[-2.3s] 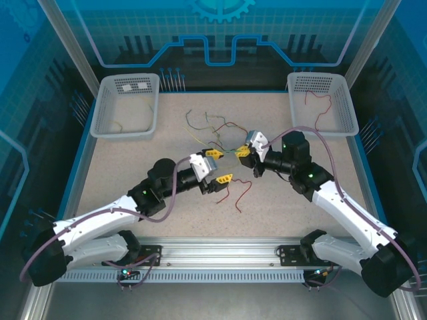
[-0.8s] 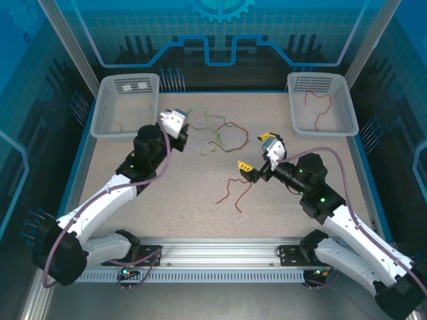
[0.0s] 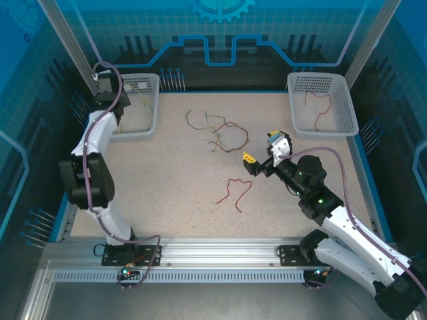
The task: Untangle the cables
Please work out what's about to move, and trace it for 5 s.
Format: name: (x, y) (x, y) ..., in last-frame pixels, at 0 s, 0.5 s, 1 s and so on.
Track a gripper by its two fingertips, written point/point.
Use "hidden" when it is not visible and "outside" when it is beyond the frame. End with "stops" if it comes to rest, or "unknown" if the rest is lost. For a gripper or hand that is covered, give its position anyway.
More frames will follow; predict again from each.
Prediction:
yellow-green cable: (135, 99) (134, 107) (133, 113) stops
red cable: (235, 192) (235, 192) (235, 192) (235, 192) (234, 191) (230, 185) (230, 178) (257, 145) (299, 115) (306, 112) (311, 111)
robot's left gripper: (112, 97)/(113, 97) (117, 104)/(117, 104) (110, 107)/(131, 102) (128, 99)/(152, 95) (178, 152)/(195, 155) (192, 155)/(208, 160) (181, 155)/(198, 158) (201, 141)/(217, 150) (250, 163)/(260, 182) (222, 143)/(239, 154) (197, 135)/(216, 139)
robot's right gripper: (246, 152)/(268, 134) (240, 164)/(259, 154) (240, 166)/(259, 158) (232, 173)/(246, 161) (235, 190)/(241, 173) (235, 185)/(238, 177) (232, 171)/(232, 170) (265, 135)/(265, 135) (320, 118)/(320, 118) (322, 106)/(328, 116) (294, 106)/(308, 113)

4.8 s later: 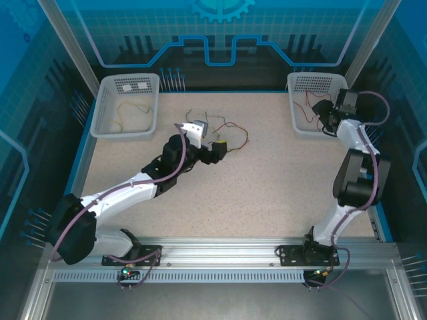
long yellow-green cable: (216, 130) (216, 130) (216, 130) (216, 130) (220, 136) (227, 143) (230, 146) (234, 153) (238, 161) stops
red cable: (230, 137) (230, 137) (230, 137) (231, 137) (232, 143) (237, 151) (239, 153) (243, 157) (247, 163) stops
robot's left gripper: (205, 135)/(225, 142) (202, 138)/(218, 140) (209, 145)/(219, 145) (213, 141)/(214, 141) (218, 139)/(219, 139) (229, 143)/(229, 143) (227, 145)/(227, 145) (209, 142)/(222, 148) (228, 154)/(239, 170) (233, 155)/(242, 169) (239, 161)/(239, 161)
robot's right gripper: (317, 109)/(325, 119) (260, 145)/(277, 143) (254, 148)/(271, 143) (254, 151)/(272, 144) (233, 164)/(250, 150) (225, 152)/(241, 137) (231, 144)/(233, 143) (234, 140)/(234, 140) (237, 144)/(237, 143) (233, 148)/(233, 148) (233, 147)/(233, 147)

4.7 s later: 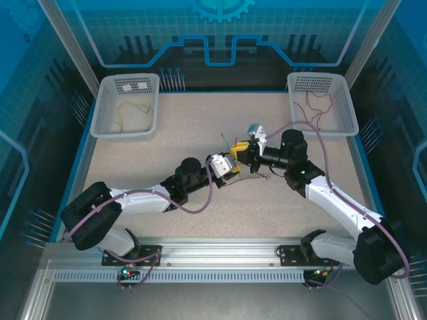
long yellow-green cable: (237, 163) (236, 160) (227, 155) (216, 149) (211, 150) (217, 152) (219, 152) (220, 152) (221, 153) (214, 150) (204, 146)
red cable: (247, 167) (248, 162) (250, 150) (255, 143) (259, 144) (256, 145) (256, 146) (257, 148) (258, 150) (270, 146) (286, 140)
robot's left gripper: (237, 158)/(240, 165) (238, 159)/(238, 160) (230, 158)/(230, 159) (209, 150)/(209, 151) (201, 150)/(201, 151) (208, 146)/(209, 147) (224, 152)/(225, 153) (206, 137)/(207, 138) (213, 141)/(213, 141) (208, 139)/(208, 140) (191, 139)/(192, 140)
robot's right gripper: (232, 149)/(232, 149) (238, 143)/(238, 142) (257, 133)/(257, 133) (279, 133)/(280, 133) (284, 138)/(284, 138) (271, 137)/(272, 137) (240, 145)/(255, 134) (267, 146)/(289, 140) (253, 155)/(269, 145) (263, 144)/(263, 144) (278, 142)/(279, 142)

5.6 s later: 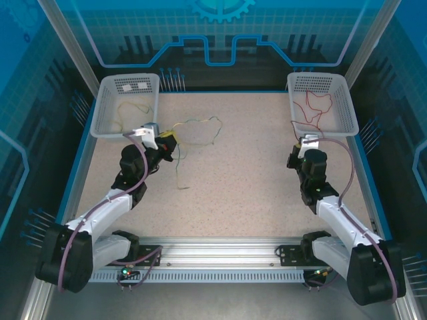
long yellow-green cable: (193, 142) (202, 146) (211, 151) (217, 153) (214, 150) (200, 129) (153, 97) (128, 97) (130, 102) stops
red cable: (304, 133) (314, 120) (324, 107) (329, 103) (319, 111) stops
robot's left gripper: (174, 132)/(174, 133) (182, 136)/(182, 136) (194, 138)/(195, 138) (202, 140)/(202, 141) (199, 140)/(200, 140) (184, 121)/(184, 121) (124, 85)/(124, 85) (102, 81)/(102, 81) (116, 96)/(117, 96) (115, 106)/(125, 98) (94, 94)/(110, 81)
robot's right gripper: (299, 145)/(299, 145) (293, 140)/(293, 140) (317, 113)/(317, 113) (334, 94)/(334, 94) (317, 96)/(329, 102) (296, 103)/(314, 106) (275, 143)/(293, 142) (279, 149)/(298, 148) stops

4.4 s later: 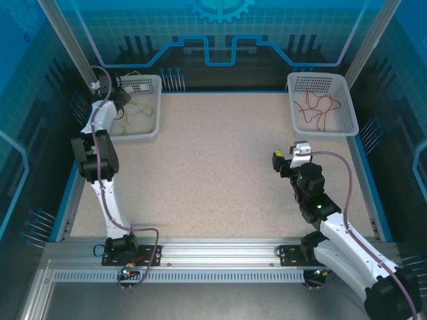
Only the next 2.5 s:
robot's left gripper: (115, 105)/(123, 98) (99, 93)/(114, 81) (118, 120)/(139, 110) (136, 153)/(160, 151) (131, 153)/(154, 151) (135, 146)/(158, 144)
robot's right gripper: (279, 150)/(297, 148) (278, 150)/(296, 149) (274, 148)/(295, 146) (278, 145)/(304, 143) (284, 150)/(308, 149) (277, 151)/(299, 148)

